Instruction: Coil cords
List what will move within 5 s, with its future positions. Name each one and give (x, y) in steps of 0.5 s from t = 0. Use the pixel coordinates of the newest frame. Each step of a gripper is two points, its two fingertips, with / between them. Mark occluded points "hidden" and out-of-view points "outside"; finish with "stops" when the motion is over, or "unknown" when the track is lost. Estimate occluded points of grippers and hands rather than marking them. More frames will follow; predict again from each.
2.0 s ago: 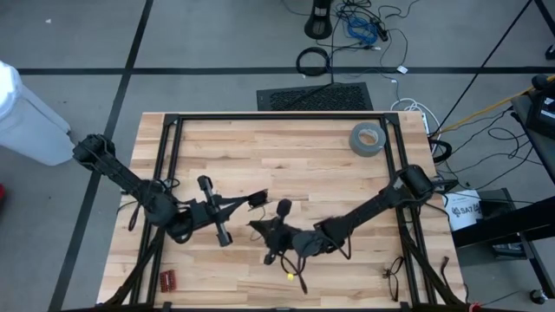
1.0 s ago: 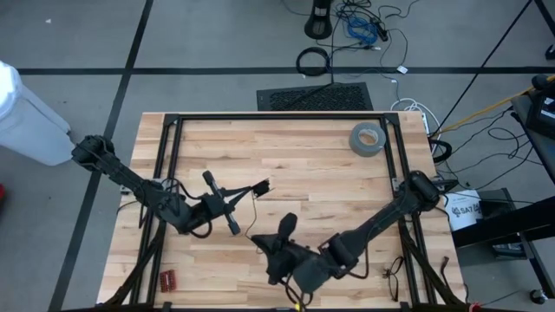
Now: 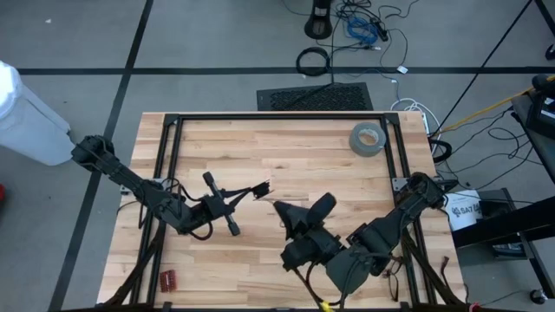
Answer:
thin dark cord: (277, 211) (289, 198) (301, 184) (309, 176) (304, 193) (299, 210) (296, 215) (286, 222) (273, 224) (266, 222) (265, 219)
robot's left gripper: (251, 188)/(251, 188) (251, 188)/(251, 188) (251, 188)/(251, 188) (249, 193)/(249, 193) (244, 197)/(244, 197) stops
robot's right gripper: (277, 201)/(277, 201) (308, 172)/(308, 172) (331, 153)/(331, 153) (331, 169)/(331, 169) (326, 186)/(326, 186) (311, 209)/(311, 209) (307, 213)/(307, 213) (296, 230)/(298, 225) (269, 214)/(273, 203) (254, 212)/(258, 201) (253, 208)/(254, 206)

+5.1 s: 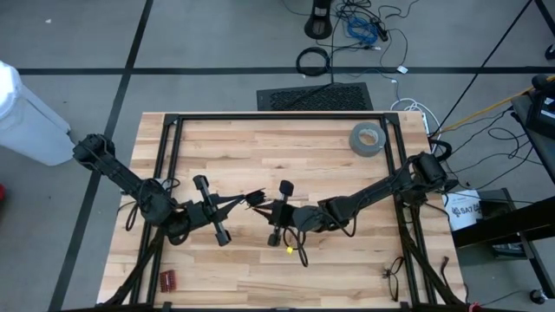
thin dark cord: (265, 218) (259, 220) (258, 217) (272, 209) (295, 202) (300, 206) (296, 213) (285, 218) (275, 218) stops
robot's right gripper: (254, 208)/(254, 208) (253, 228)/(253, 228) (246, 230)/(246, 230) (260, 208)/(260, 208) (301, 202)/(301, 202) (317, 201)/(317, 201) (316, 209)/(316, 209) (302, 220)/(302, 218) (285, 220)/(287, 214) (268, 217)/(271, 210) (264, 215)/(265, 210)

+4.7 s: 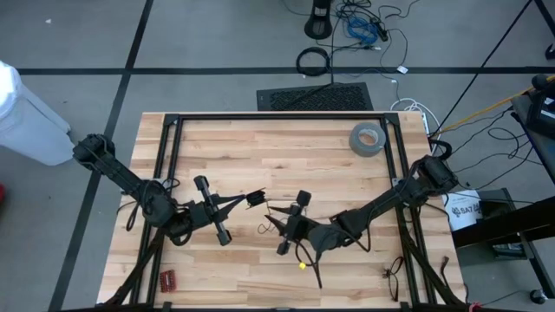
thin dark cord: (274, 218) (274, 219) (273, 219) (272, 220) (269, 221) (250, 237) (251, 243) (273, 230) (284, 221) (288, 215) (289, 212)
robot's right gripper: (266, 215)/(268, 208) (265, 216)/(265, 215) (266, 220)/(268, 215) (267, 219)/(267, 218) (256, 221)/(256, 221) (246, 236)/(246, 236) (248, 233)/(248, 233) (271, 219)/(271, 219) (292, 193)/(292, 193) (305, 183)/(305, 183) (309, 184)/(309, 184)

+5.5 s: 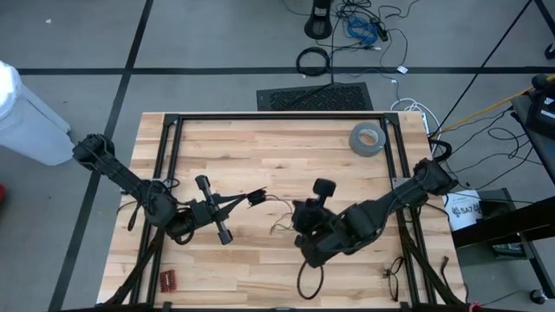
black wire spool: (257, 197) (257, 198) (258, 201) (258, 201) (257, 203) (255, 203) (250, 200) (241, 190) stops
thin dark cord: (282, 217) (275, 218) (277, 220) (275, 219) (285, 218) (292, 215) (293, 213) (291, 213) (290, 217) (287, 220) (281, 222)
robot's left gripper: (246, 196)/(246, 196) (246, 196)/(246, 196) (247, 199)/(247, 199) (247, 199)/(247, 199) (246, 202)/(246, 202) (246, 203)/(246, 203) (238, 197)/(238, 197) (228, 187)/(228, 187) (229, 191)/(229, 191) stops
robot's right gripper: (294, 202)/(294, 202) (289, 214)/(292, 209) (281, 210)/(283, 203) (280, 209)/(281, 208) (299, 201)/(299, 201) (306, 200)/(306, 200) (314, 200)/(314, 200) (313, 201)/(313, 201) (314, 206)/(314, 206) (306, 212)/(306, 210) (289, 228)/(289, 223)

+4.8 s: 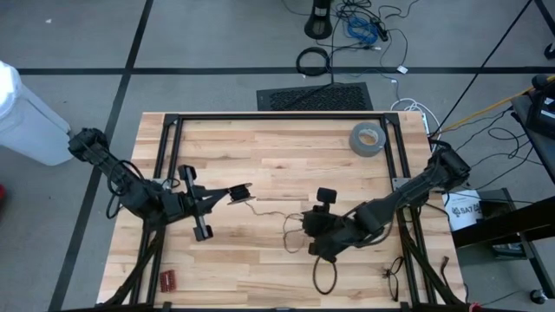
black wire spool: (239, 192) (241, 193) (242, 194) (243, 195) (243, 196) (243, 195) (243, 194) (245, 193) (251, 190) stops
thin dark cord: (284, 223) (277, 222) (275, 221) (274, 221) (274, 221) (270, 221) (265, 222) (259, 223) (252, 226) (247, 227) (265, 222)
robot's right gripper: (300, 219)/(301, 215) (270, 233)/(271, 227) (250, 226)/(252, 220) (251, 220)/(255, 208) (251, 216)/(254, 208) (251, 213)/(251, 213) (248, 218)/(248, 218) (241, 235)/(241, 235) (223, 244)/(223, 244) (226, 244)/(226, 244) (270, 219)/(270, 219)

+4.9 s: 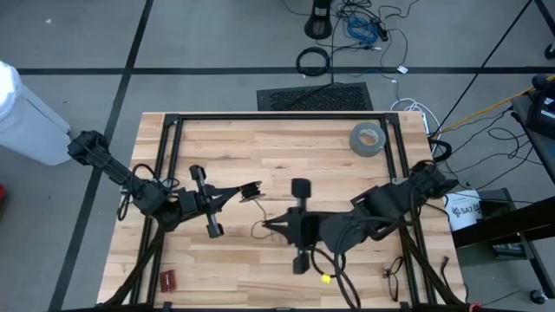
thin dark cord: (262, 223) (279, 218) (286, 216) (283, 218) (278, 217) (277, 217) (277, 217) (277, 217) (276, 217) (273, 218) (264, 224)
robot's right gripper: (264, 223)/(264, 223) (297, 200)/(297, 200) (307, 200)/(307, 200) (316, 206)/(317, 205) (306, 219)/(308, 212) (269, 220)/(271, 212) (271, 212)/(274, 205) (268, 209)/(270, 205) (267, 212)/(267, 212) (254, 221)/(254, 221) (234, 236)/(234, 236)

